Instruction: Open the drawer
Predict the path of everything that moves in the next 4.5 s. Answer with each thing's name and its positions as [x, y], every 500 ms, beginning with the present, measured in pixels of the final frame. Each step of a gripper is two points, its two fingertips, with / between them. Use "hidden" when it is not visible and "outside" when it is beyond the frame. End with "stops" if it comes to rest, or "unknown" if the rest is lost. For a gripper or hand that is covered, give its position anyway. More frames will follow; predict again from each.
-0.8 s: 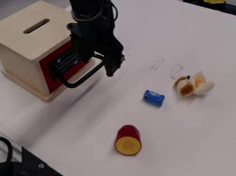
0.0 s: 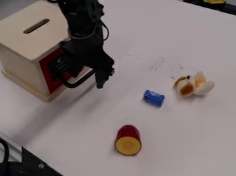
red-fronted wooden drawer: [49, 55] [49, 55] [50, 56] [52, 57] [59, 61] [70, 66] [78, 69] [83, 72] stops
black robot gripper: [75, 77]/[100, 88] [79, 81]/[97, 89] [84, 84]/[96, 90] [89, 86]/[96, 90] [97, 90]/[104, 94] [110, 95]/[117, 99] [118, 98]/[125, 102] [129, 91]/[143, 101] [125, 83]/[145, 96] [121, 77]/[147, 93]

